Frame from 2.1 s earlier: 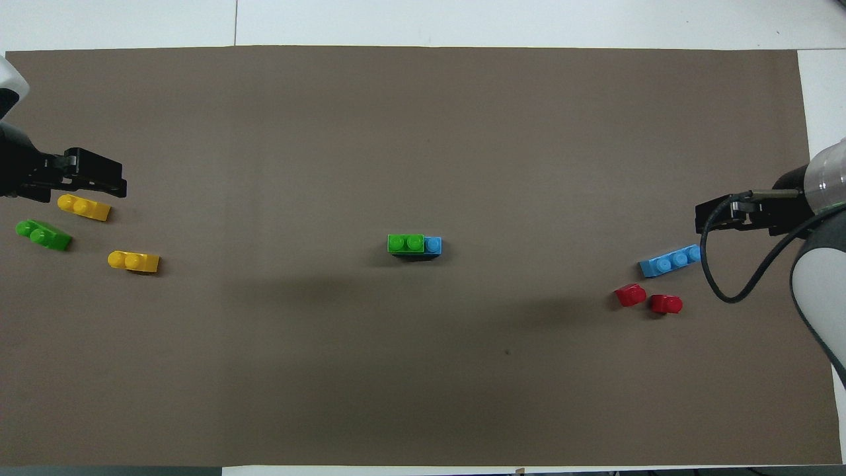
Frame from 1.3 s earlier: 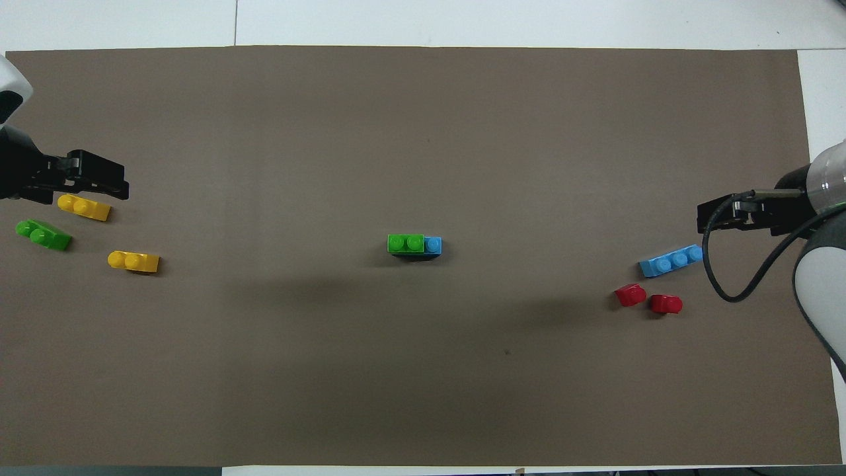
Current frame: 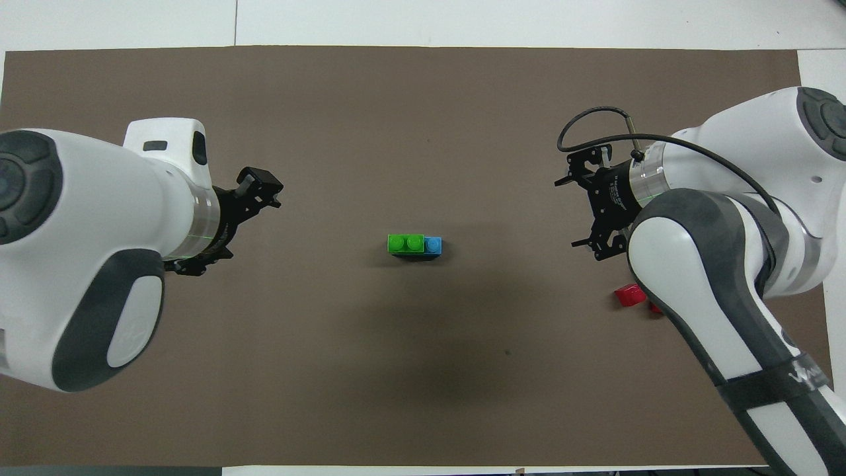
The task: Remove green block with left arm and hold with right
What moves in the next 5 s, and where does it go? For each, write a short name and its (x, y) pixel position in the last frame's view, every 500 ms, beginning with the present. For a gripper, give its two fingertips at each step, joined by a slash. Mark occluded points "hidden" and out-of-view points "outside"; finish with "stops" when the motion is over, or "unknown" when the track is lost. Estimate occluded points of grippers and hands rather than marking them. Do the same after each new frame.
green block: (406, 243) (406, 243) (406, 243) (406, 243) (406, 243) (406, 242) (406, 241) (406, 241) hidden (395, 231) (308, 205)
long blue block: (415, 247) (415, 247) (415, 247) (415, 247) (415, 247) (415, 245) (414, 242) (413, 241) (412, 238) (412, 236) (414, 230)
robot's left gripper: (270, 200)/(226, 247) (329, 204)/(312, 260) (361, 208)/(356, 263) (381, 216)/(382, 268) (390, 218)/(395, 267) (393, 222)/(399, 270) (393, 222)/(399, 270) (393, 222)/(400, 270) (396, 227)/(399, 246) (387, 219)/(391, 237) (305, 196)/(306, 216)
robot's right gripper: (578, 241)/(561, 186) (501, 238)/(497, 184) (468, 252)/(466, 202) (453, 258)/(449, 210) (441, 260)/(438, 214) (433, 261)/(430, 220) (429, 250)/(428, 233) stops

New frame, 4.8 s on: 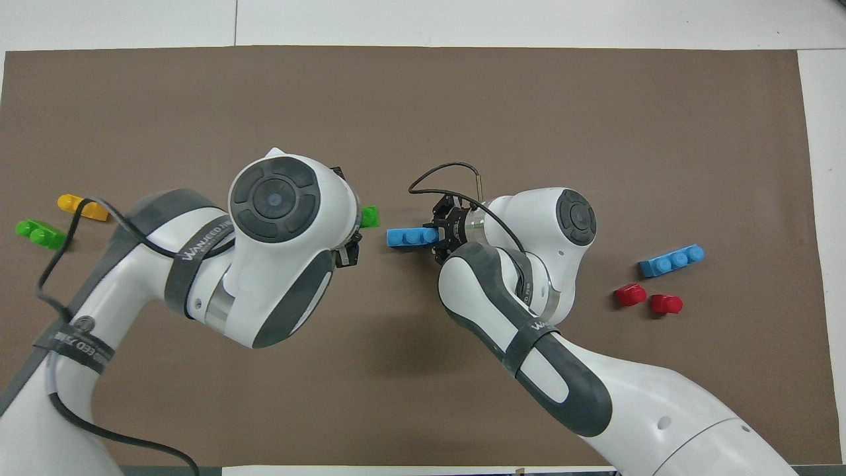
green block: (360, 216) (244, 193) (170, 192) (168, 194) (172, 196) (166, 197) (159, 197) stops
long blue block: (412, 237) (419, 221) (521, 185) (590, 199) (612, 209) (619, 214) stops
robot's left gripper: (348, 208)/(352, 228) (234, 180)/(232, 200) (162, 178)/(157, 196) (165, 181)/(161, 198) (170, 183)/(164, 199) (166, 183)/(160, 199) (155, 183)/(146, 201) (141, 142)/(110, 181) (103, 157)/(48, 183) (78, 182)/(9, 198) (83, 196)/(8, 207)
robot's right gripper: (428, 244)/(427, 227) (432, 231)/(431, 214) (539, 192)/(536, 174) (604, 211)/(601, 194) (631, 218)/(628, 201) (633, 221)/(630, 204) (632, 227)/(628, 198) (654, 229)/(644, 182) (691, 201)/(663, 154) (764, 168)/(707, 142) (781, 172)/(718, 168)

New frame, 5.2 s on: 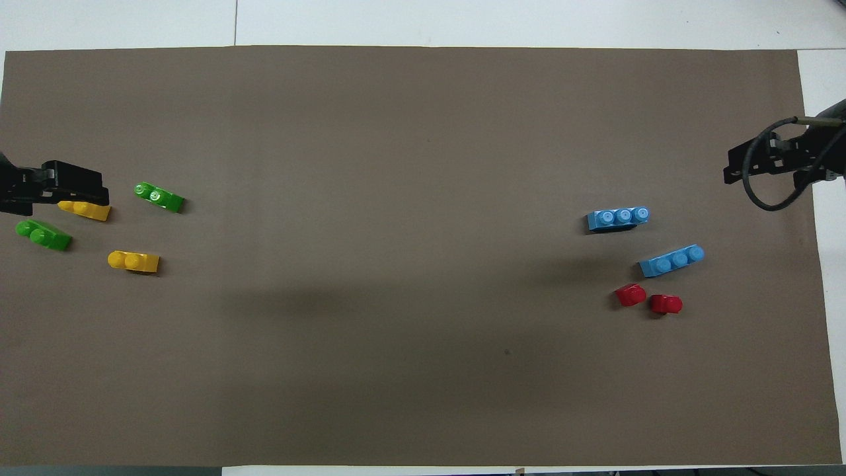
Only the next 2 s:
robot's left gripper: (101, 196)/(29, 206) (101, 194)/(29, 199) (88, 193)/(14, 197) stops
robot's right gripper: (797, 180)/(730, 176) (824, 198)/(750, 197) (807, 211)/(736, 210) (808, 212)/(737, 211) (813, 206)/(741, 209)

